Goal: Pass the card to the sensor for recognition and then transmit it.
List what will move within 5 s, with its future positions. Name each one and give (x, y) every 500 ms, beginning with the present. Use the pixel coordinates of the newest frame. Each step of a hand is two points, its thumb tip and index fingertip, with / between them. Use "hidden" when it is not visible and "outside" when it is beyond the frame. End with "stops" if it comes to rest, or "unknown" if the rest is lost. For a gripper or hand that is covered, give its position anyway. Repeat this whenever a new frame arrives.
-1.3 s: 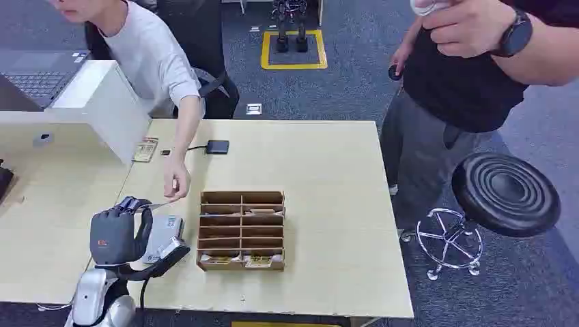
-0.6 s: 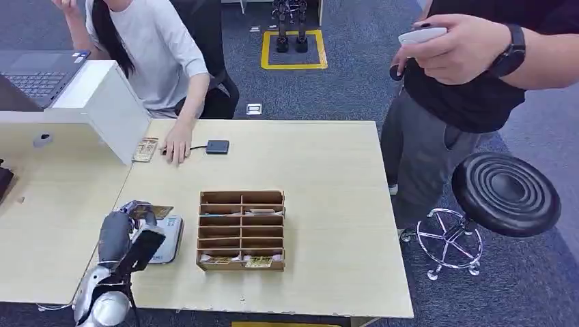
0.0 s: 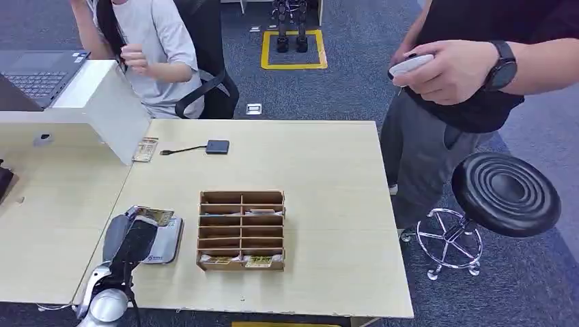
white handheld controller: (418, 67) (417, 75) (415, 84) (414, 91) (414, 92) (412, 97) (410, 98) (408, 101) (407, 104) (411, 61) hidden
seated person's right hand (as seen in image): (127, 56)/(120, 51) (103, 58)/(93, 51) (79, 61)/(65, 51) (61, 63)/(43, 51) (61, 64)/(41, 51) (61, 65)/(41, 52) (61, 64)/(42, 52) (119, 102)/(113, 98) (177, 140)/(185, 145) (177, 142)/(185, 151) (176, 142)/(185, 152)
seated person's left hand (as seen in image): outside outside outside (74, 5)/(57, 2) (71, 5)/(54, 3) (72, 5)/(56, 4) (25, 27)/(4, 18) (15, 42)/(16, 38) (5, 58)/(28, 58) stops
standing person's right hand (as seen in image): (408, 53)/(394, 80) (406, 62)/(394, 90) (404, 71)/(393, 99) (402, 79)/(393, 107) (402, 81)/(393, 109) (400, 86)/(391, 113) (398, 89)/(389, 116) (397, 90)/(388, 118) (396, 92)/(386, 120) (397, 46)/(381, 73) (411, 7)/(401, 16)

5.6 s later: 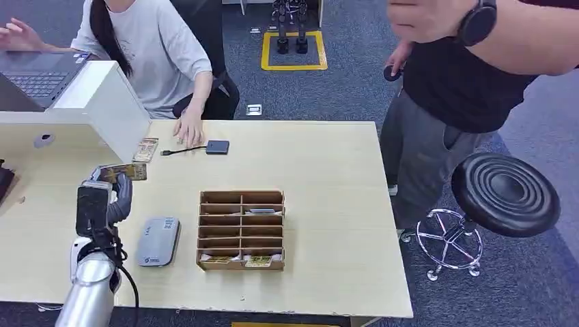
gold printed card: (123, 172) (119, 168) (108, 164) (105, 159) (120, 153) (135, 148) (144, 146) stops
five-fingered robot hand: (121, 175)/(110, 170) (117, 172)/(105, 166) (108, 168)/(95, 161) (107, 167)/(90, 155) (122, 172)/(92, 149) (136, 178)/(94, 143) (152, 195)/(113, 150) (186, 256)/(185, 196) (196, 278)/(210, 218) (201, 282)/(222, 230) (206, 280)/(229, 234)
seated person's right hand (as seen in image): (175, 135)/(180, 143) (148, 151)/(154, 163) (130, 156)/(130, 167) (125, 151)/(121, 159) (134, 145)/(133, 153) (142, 139)/(145, 147) (147, 136)/(152, 143) (146, 139)/(153, 145) (144, 137)/(151, 148) (151, 141)/(153, 150) (152, 140)/(152, 149)
standing person's right hand (as seen in image): (398, 0)/(388, 3) (387, 0)/(376, 4) (385, 0)/(374, 5) (387, 0)/(376, 5) outside outside outside outside outside (470, 0)/(460, 3) (465, 0)/(460, 6)

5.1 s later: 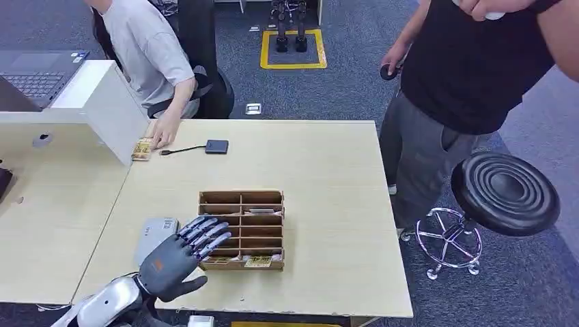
gold printed card: (219, 261) (219, 261) (219, 261) (219, 261) (219, 261) (219, 261) (215, 260) (216, 261) (216, 262) (172, 217) (127, 184)
white handheld controller: (479, 6) (476, 8) (472, 9) (463, 15) (460, 19) (460, 21) (462, 20) hidden hidden hidden (496, 3)
five-fingered robot hand: (207, 279)/(230, 235) (205, 275)/(228, 232) (206, 276)/(229, 231) (213, 280)/(235, 235) (216, 282)/(238, 237) (217, 280)/(238, 238) (216, 263)/(223, 258) (220, 263)/(226, 260) (220, 264)/(226, 262) (165, 216)/(173, 208) (119, 183)/(129, 176)
standing person's right hand (as seen in image): (464, 0)/(460, 6) (462, 0)/(459, 9) (459, 0)/(456, 9) (443, 0)/(443, 10) (439, 1)/(434, 13) (438, 2)/(433, 12) (441, 1)/(435, 10) outside outside outside (481, 0)/(472, 4)

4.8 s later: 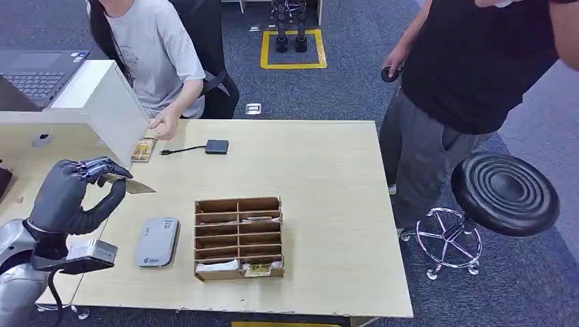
gold printed card: (129, 184) (124, 184) (119, 183) (128, 178) (140, 145) (140, 150) (140, 154) (140, 155) (140, 153) stops
white handheld controller: (498, 1) (493, 6) (487, 11) (491, 11) hidden hidden hidden hidden hidden hidden hidden
five-fingered robot hand: (120, 182)/(130, 175) (118, 183)/(126, 176) (116, 183)/(122, 177) (124, 191)/(118, 159) (130, 200)/(109, 147) (118, 179)/(78, 127) (109, 161)/(53, 110) stops
seated person's right hand (as seen in image): (150, 126)/(155, 136) (144, 151)/(143, 163) (138, 176)/(132, 190) (145, 172)/(141, 180) (147, 135)/(146, 145) (145, 140)/(147, 152) (143, 145)/(147, 158) (138, 150)/(143, 162) (135, 145)/(142, 160) (139, 139)/(147, 155) (143, 137)/(151, 152)
standing person's right hand (as seen in image): (487, 0)/(477, 4) (473, 0)/(464, 5) (459, 0)/(451, 6) (482, 0)/(478, 15) outside outside outside outside outside outside outside

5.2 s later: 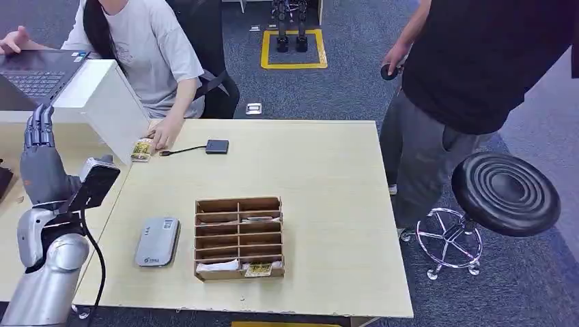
seated person's left hand (as seen in image): (5, 52)/(19, 52) (4, 52)/(18, 52) (3, 53)/(17, 52) (3, 53)/(15, 52) (2, 53)/(11, 50) (2, 52)/(8, 48) (2, 52)/(9, 49) (2, 53)/(10, 50) (2, 52)/(8, 50) (2, 48)/(2, 40) (2, 52)/(14, 48)

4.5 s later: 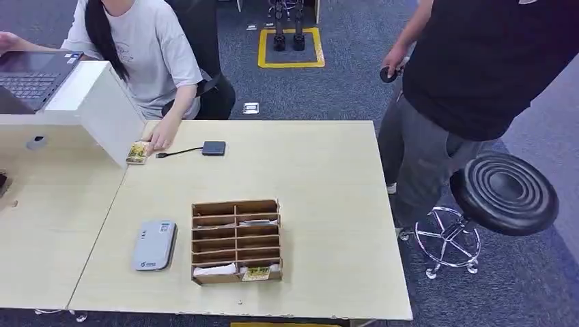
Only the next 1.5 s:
white handheld controller: hidden hidden (505, 214) (476, 201)
seated person's left hand (as seen in image): (2, 48)/(2, 40) (2, 52)/(14, 48) (3, 57)/(26, 56) (3, 60)/(28, 60)
standing person's right hand (as seen in image): outside outside (493, 208)/(502, 227) (466, 194)/(471, 214)

